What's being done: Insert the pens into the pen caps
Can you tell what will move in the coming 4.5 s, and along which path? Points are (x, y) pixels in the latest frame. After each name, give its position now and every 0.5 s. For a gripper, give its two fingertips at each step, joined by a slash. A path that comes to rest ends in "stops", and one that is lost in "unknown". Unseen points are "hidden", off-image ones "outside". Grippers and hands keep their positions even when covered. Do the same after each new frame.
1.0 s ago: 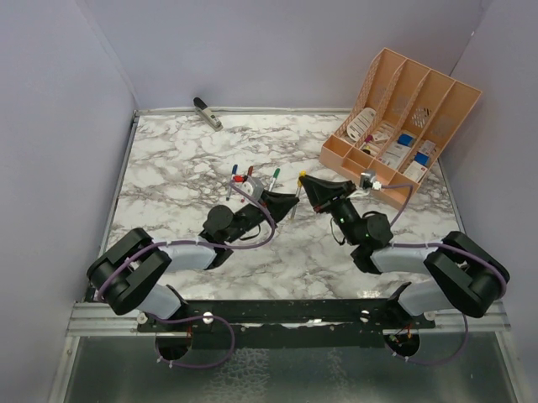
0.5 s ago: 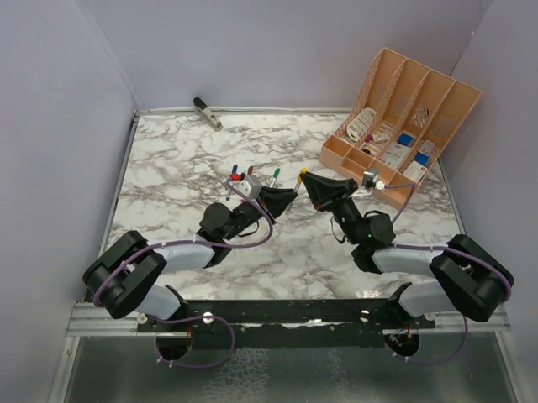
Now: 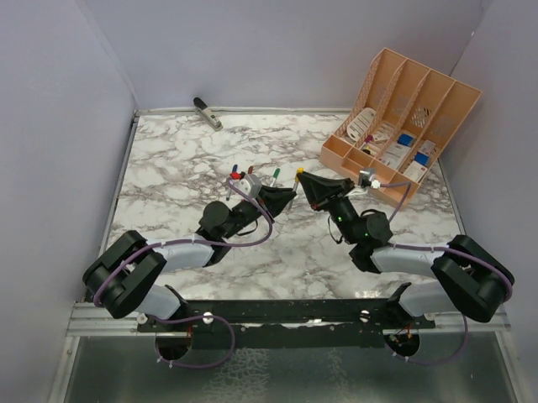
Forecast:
robot's left gripper: (294, 188)/(294, 189) (292, 188)/(293, 188) (288, 184)/(289, 184) (298, 181)/(299, 182) (295, 191)/(296, 191) (293, 182)/(294, 183) (291, 183)/(296, 183) (285, 175)/(293, 177) (234, 164)/(258, 165) (184, 169)/(210, 166)
robot's right gripper: (298, 174)/(299, 174) (297, 172)/(298, 171) (289, 178)/(301, 171) (317, 167)/(332, 161) (319, 168)/(335, 163) (318, 169)/(334, 165) (318, 169)/(334, 165) (324, 165)/(345, 163) (361, 153)/(383, 160) (388, 155)/(408, 166)

